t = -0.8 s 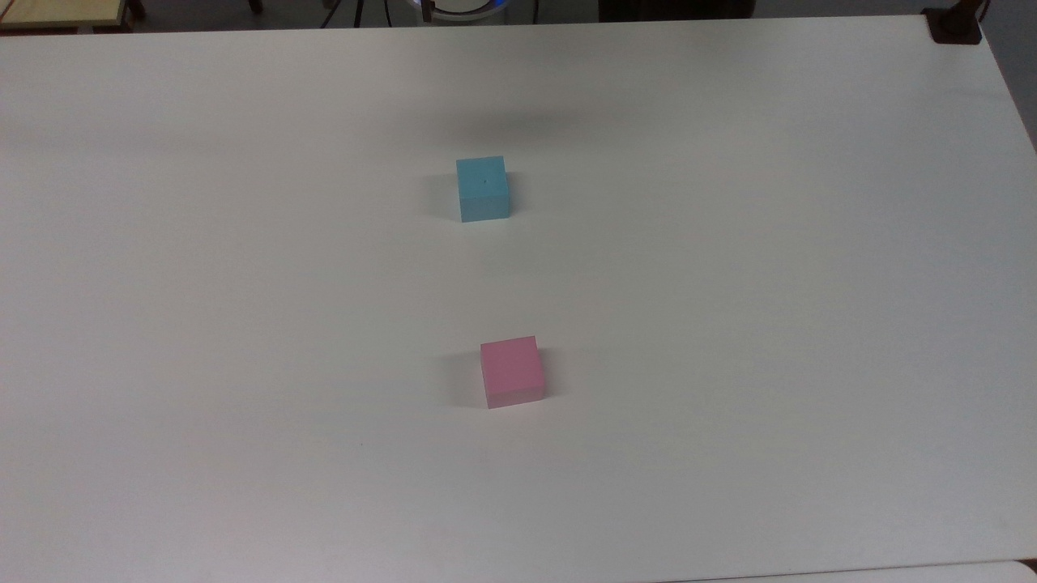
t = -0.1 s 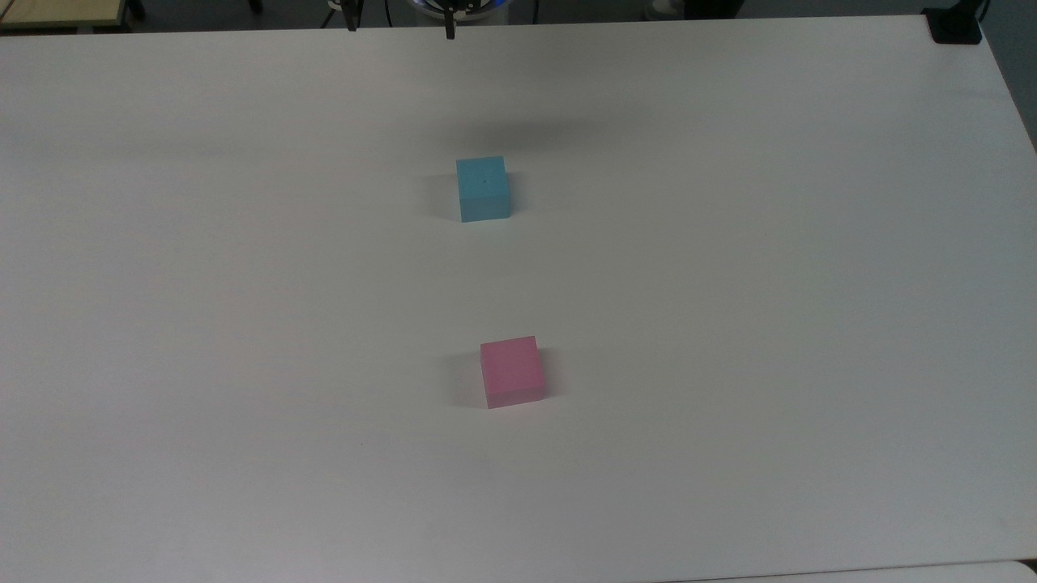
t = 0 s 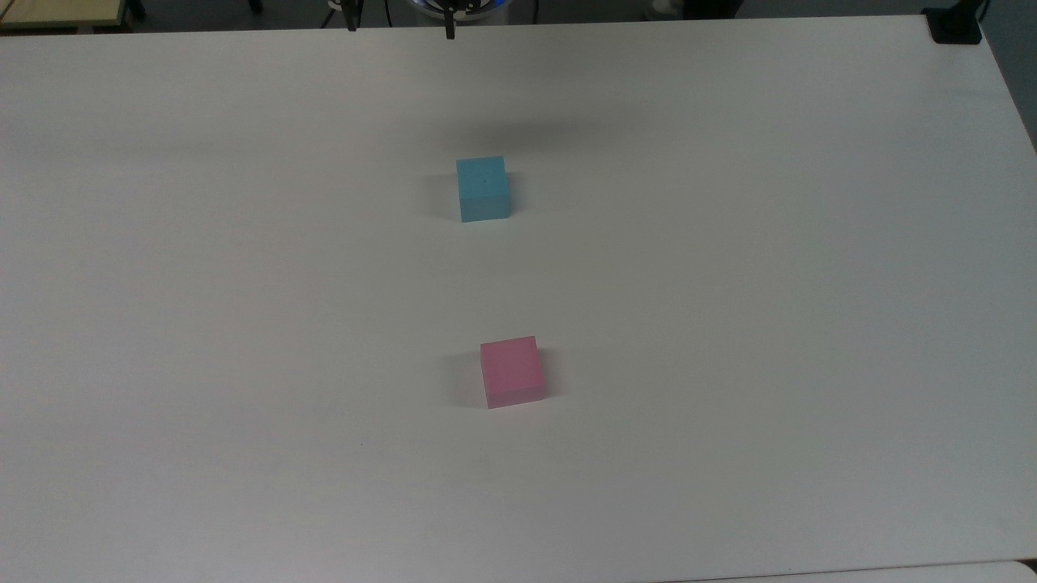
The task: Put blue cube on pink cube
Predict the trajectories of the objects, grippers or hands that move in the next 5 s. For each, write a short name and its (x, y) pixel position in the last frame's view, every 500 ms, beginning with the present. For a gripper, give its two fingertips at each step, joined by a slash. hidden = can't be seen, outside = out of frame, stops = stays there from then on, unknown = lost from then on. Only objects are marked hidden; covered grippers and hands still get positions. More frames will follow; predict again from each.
blue cube: (483, 189) (483, 189) (483, 189) (483, 189) (489, 189) (484, 140) (478, 90) (483, 163) (501, 269) (521, 331) (521, 354)
black two-finger gripper: (352, 29)/(450, 37) (380, 75)/(474, 76) (445, 130)/(526, 121) (438, 159)/(512, 149) (456, 184)/(516, 176) (455, 142)/(515, 135) (445, 92)/(511, 87) (449, 164)/(517, 159) (467, 270)/(535, 267) (488, 329)/(555, 330) (486, 348)/(560, 352)

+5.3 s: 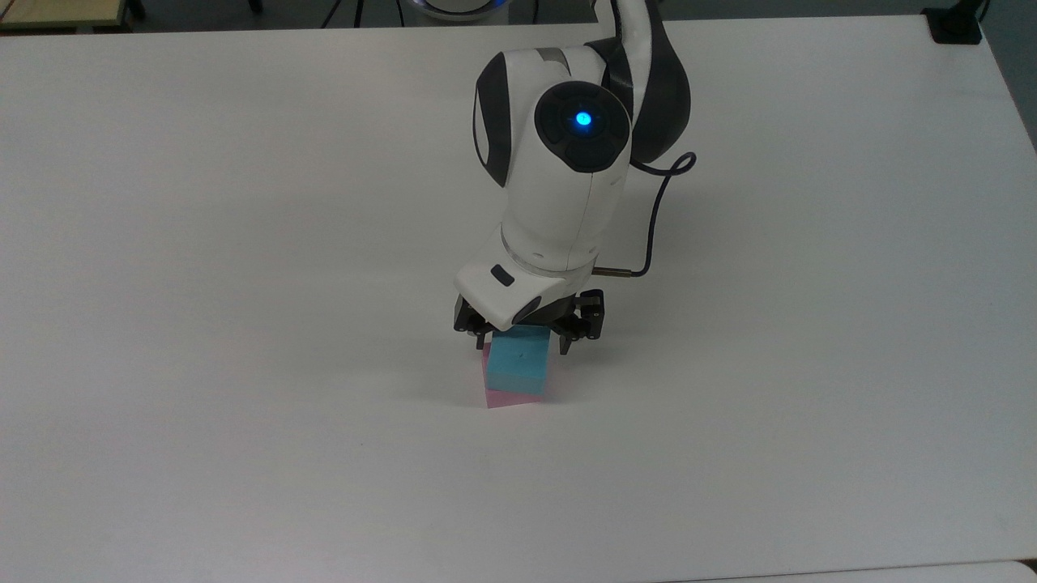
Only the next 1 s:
black two-finger gripper: (480, 348)/(564, 353) (471, 271)/(565, 278) (387, 57)/(487, 74)

